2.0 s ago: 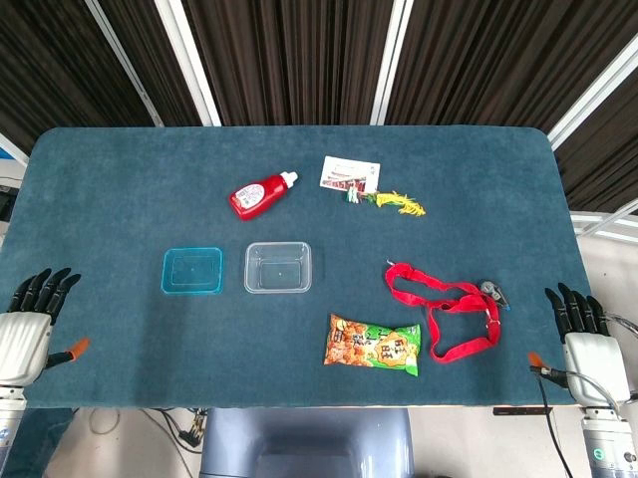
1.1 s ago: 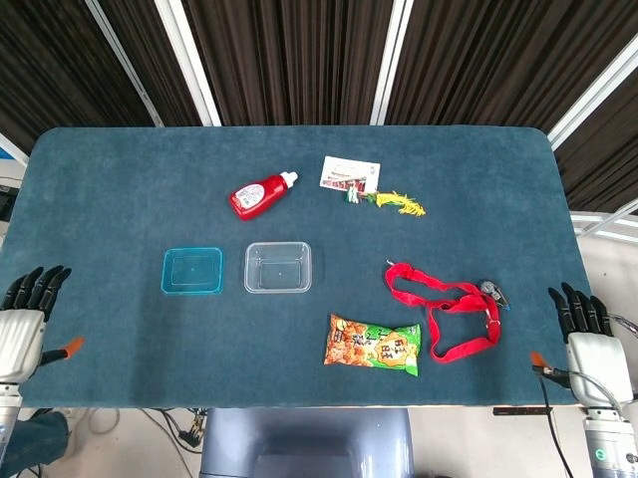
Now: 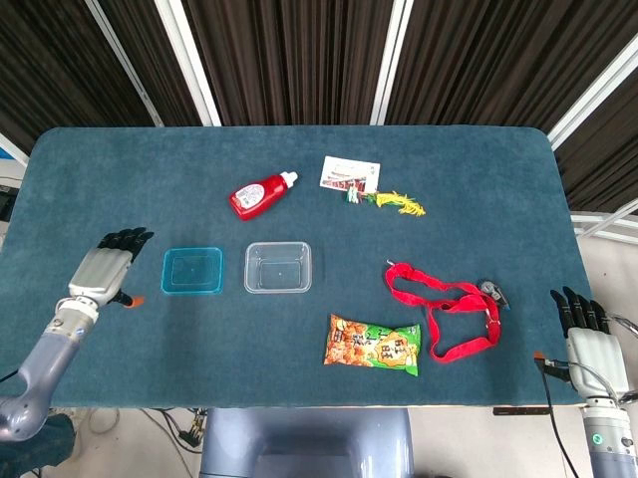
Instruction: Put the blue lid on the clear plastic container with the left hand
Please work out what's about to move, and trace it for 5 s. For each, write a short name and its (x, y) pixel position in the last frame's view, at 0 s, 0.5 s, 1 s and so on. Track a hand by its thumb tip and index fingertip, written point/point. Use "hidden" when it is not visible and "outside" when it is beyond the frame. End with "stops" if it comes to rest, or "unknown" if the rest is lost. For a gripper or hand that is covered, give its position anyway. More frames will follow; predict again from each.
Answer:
blue plastic lid: (192, 271) (192, 271) (192, 271) (192, 271) (192, 271) (192, 271) (192, 271) (192, 270) (190, 267) (189, 264) (201, 257)
left robot hand: (143, 300)/(154, 233) (159, 293)/(172, 229) (169, 294)/(183, 234) (177, 296)/(193, 236) (185, 297)/(200, 238) (190, 297)/(206, 239) (191, 298)/(208, 240) (192, 298)/(209, 239) (189, 295)/(205, 237) (188, 293)/(203, 235) (198, 286)/(216, 227)
right robot hand: (535, 353)/(551, 291) (541, 352)/(559, 291) (547, 354)/(563, 292) (547, 354)/(562, 293) (551, 353)/(567, 292) stops

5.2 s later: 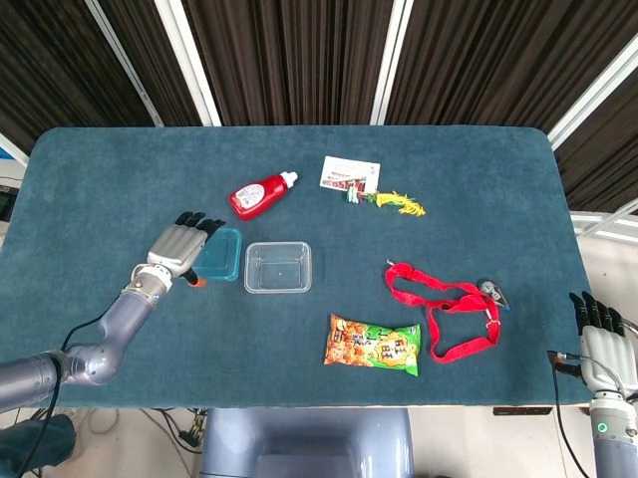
blue plastic lid: (209, 253) (248, 249) (273, 256) (280, 263) stops
left robot hand: (204, 283)/(225, 222) (243, 279)/(263, 217) (270, 286)/(287, 225) (276, 291)/(296, 232) (276, 294)/(294, 236) stops
right robot hand: (553, 353)/(570, 293) (556, 352)/(575, 292) (558, 350)/(579, 292) stops

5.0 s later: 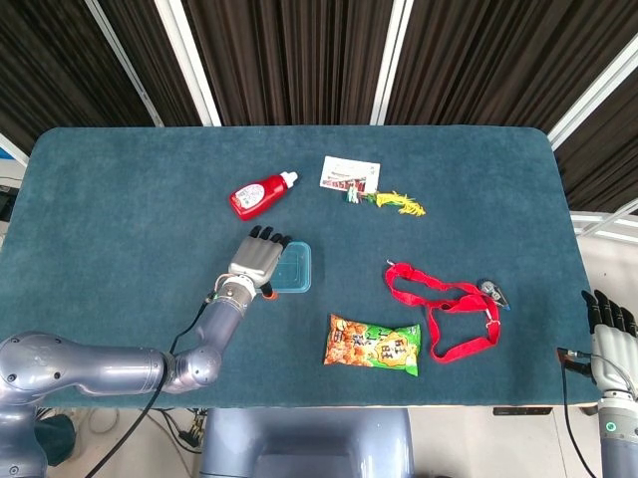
left robot hand: (275, 296)/(291, 238) (274, 296)/(290, 237) (273, 296)/(291, 236) (271, 297)/(291, 236) (271, 297)/(292, 236) (272, 298)/(292, 235) (272, 298)/(292, 236) (272, 298)/(293, 236) (271, 298)/(295, 237) (273, 288)/(296, 245) (284, 268)/(293, 257)

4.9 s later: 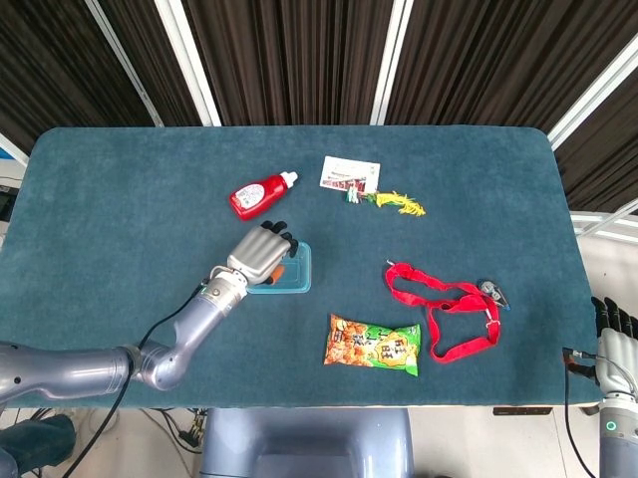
left robot hand: (283, 267)/(293, 256) (287, 272)/(294, 261) (285, 279)/(296, 259) (257, 286)/(292, 241) (251, 282)/(286, 236) (253, 285)/(289, 241) (255, 285)/(291, 243) (256, 286)/(291, 244) (256, 286)/(286, 248) (252, 280)/(272, 248) (252, 280)/(270, 249)

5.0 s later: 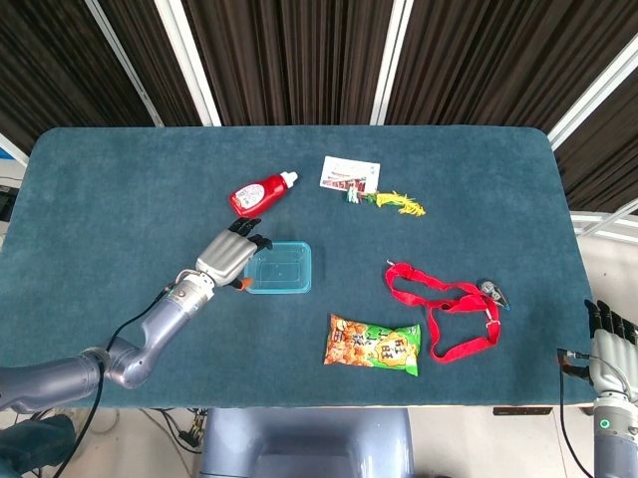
left robot hand: (252, 280)/(270, 249) (250, 277)/(267, 246) (251, 277)/(267, 247) (251, 274)/(266, 249) (264, 275)/(283, 251) (287, 266)/(292, 260) (292, 262)/(293, 261) (293, 262)/(294, 261) (296, 261)/(297, 260) (297, 262)/(298, 261) (301, 262)/(302, 261)

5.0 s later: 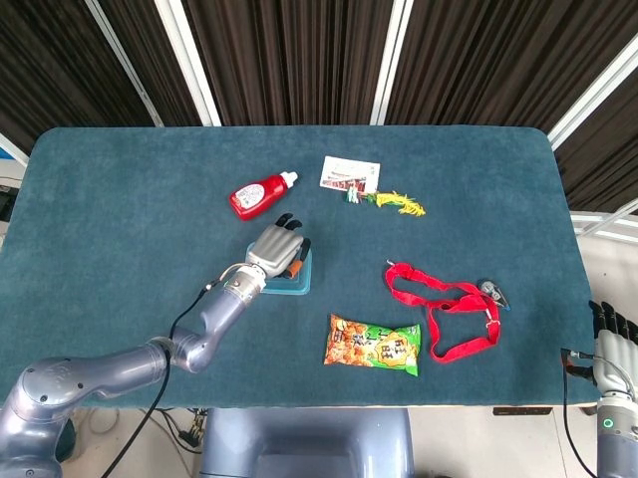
left robot hand: (301, 262)/(302, 261) (301, 261)/(302, 260) (301, 261)/(302, 260) (301, 265)/(302, 264) (299, 284)/(300, 283) (299, 291)/(300, 290) (299, 294)/(301, 293) (295, 294)/(297, 294) stops

